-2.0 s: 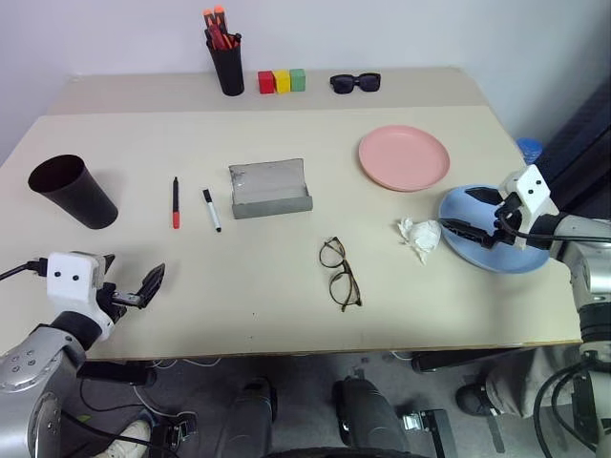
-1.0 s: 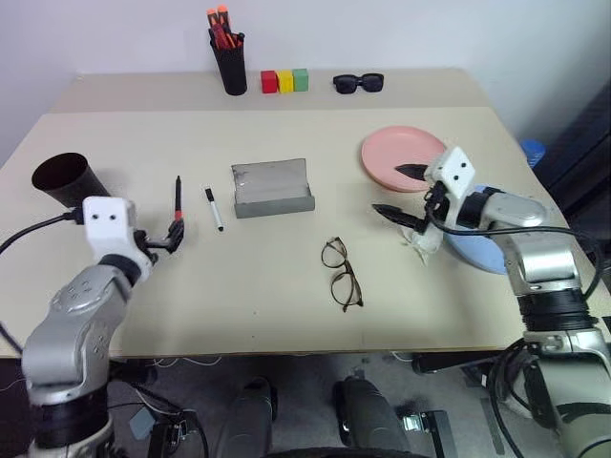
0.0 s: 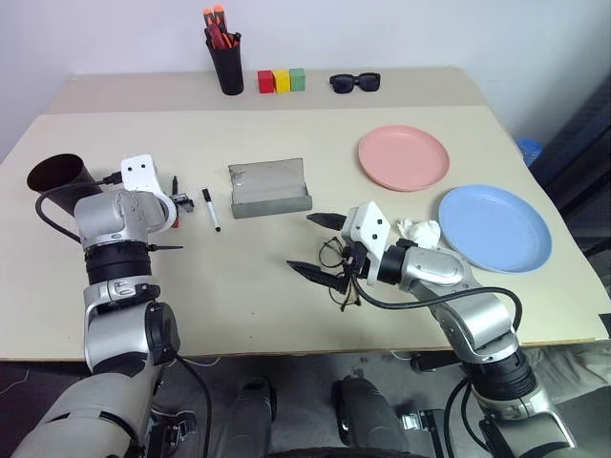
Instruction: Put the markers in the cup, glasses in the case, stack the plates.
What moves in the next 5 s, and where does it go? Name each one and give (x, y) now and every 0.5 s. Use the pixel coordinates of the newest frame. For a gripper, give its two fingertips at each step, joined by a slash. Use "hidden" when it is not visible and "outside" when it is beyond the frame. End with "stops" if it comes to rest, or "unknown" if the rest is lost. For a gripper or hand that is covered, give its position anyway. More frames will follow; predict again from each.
left gripper: (168, 207)/(189, 207) (145, 172)/(151, 172) (99, 152)/(105, 151) (55, 167)/(61, 165) (58, 151)/(80, 145) (57, 127)/(101, 116) (144, 198)/(198, 192) (187, 211)/(216, 209) (197, 208)/(206, 206) (55, 135)/(61, 134) (52, 153)/(58, 151)
right gripper: (285, 261)/(306, 217) (284, 260)/(305, 216) (268, 229)/(295, 185) (251, 202)/(283, 158) (252, 203)/(284, 159) (254, 204)/(285, 159) (295, 189)/(327, 148) (305, 215)/(331, 172) (305, 224)/(329, 181) (284, 222)/(309, 178) (268, 225)/(293, 181)

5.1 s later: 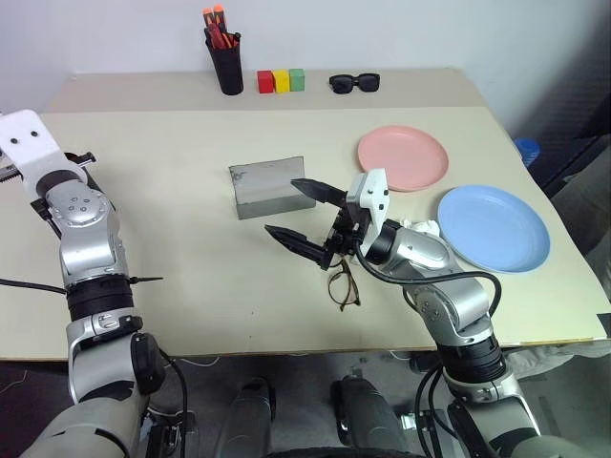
gray glasses case: (272, 188) (272, 188) (272, 188) (272, 188) (271, 194) (265, 222) (261, 238) (260, 233) stops
tortoiseshell eyeglasses: (341, 274) (341, 274) (341, 274) (341, 274) (341, 274) (341, 274) (341, 274) (341, 274) (341, 274) (340, 272) (333, 253)
left gripper: (52, 156)/(57, 155) (46, 171)/(67, 161) (52, 170)/(94, 150) (233, 182)/(267, 199) (254, 208)/(276, 230) (252, 244)/(255, 248) (241, 258)/(243, 268) (241, 245)/(244, 264) (240, 237)/(244, 268) (233, 263)/(240, 296) (223, 276)/(233, 305)
right gripper: (264, 225)/(290, 181) (264, 225)/(290, 181) (278, 233)/(301, 188) (337, 266)/(347, 218) (359, 267)/(370, 219) (365, 249)/(380, 204) (353, 261)/(369, 221) (340, 273)/(357, 241) (332, 275)/(354, 251) (335, 269)/(350, 256) (335, 250)/(339, 246)

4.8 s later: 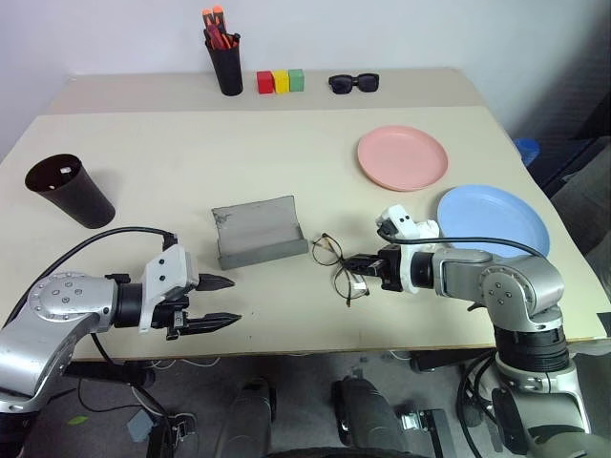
gray glasses case: (260, 233) (260, 233) (260, 233) (263, 236) (264, 237) (264, 237) (265, 238) (268, 244) (271, 254) (273, 262) (273, 262)
tortoiseshell eyeglasses: (340, 268) (322, 229) (265, 207) (269, 228) (269, 240) (268, 242) (268, 242) (268, 242) hidden hidden hidden
pink plate: (404, 157) (404, 157) (404, 157) (404, 157) (404, 157) (404, 157) (404, 157) (404, 157) (404, 157) (404, 157) (419, 137)
left gripper: (236, 283)/(243, 317) (203, 265)/(220, 288) (181, 264)/(203, 281) (172, 270)/(195, 286) (171, 261)/(194, 276) (192, 208)/(203, 215) (227, 193)/(230, 196) (243, 210)/(245, 214) (241, 219)/(243, 223) (237, 226)/(240, 229) (233, 229)/(236, 232)
right gripper: (342, 264)/(346, 260) (325, 229)/(328, 223) (268, 205)/(271, 200) (272, 225)/(274, 221) (274, 236)/(276, 216) (290, 251)/(293, 219) (320, 254)/(329, 220) (345, 237)/(356, 208) (370, 216)/(378, 192) (392, 193)/(397, 180) (413, 175)/(416, 168)

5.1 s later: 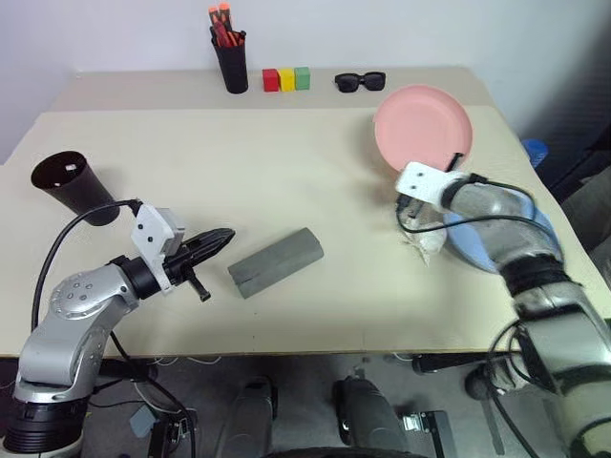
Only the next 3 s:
pink plate: (423, 132) (503, 198) (498, 222) stops
crumpled white tissue: (420, 238) (420, 238) (420, 238) (420, 231) (419, 219) (476, 220) (476, 230)
left gripper: (233, 230)/(236, 233) (266, 232)/(268, 236) (273, 240)/(275, 244) (280, 254)/(281, 257) (285, 264)/(287, 268) (286, 263)/(288, 267) (174, 216)/(178, 218)
right gripper: (417, 172)/(420, 165) (488, 239)/(491, 232) (431, 247)/(441, 220) (422, 240)/(429, 217) (428, 227)/(432, 216) (475, 231)/(495, 197) (425, 210)/(444, 179)

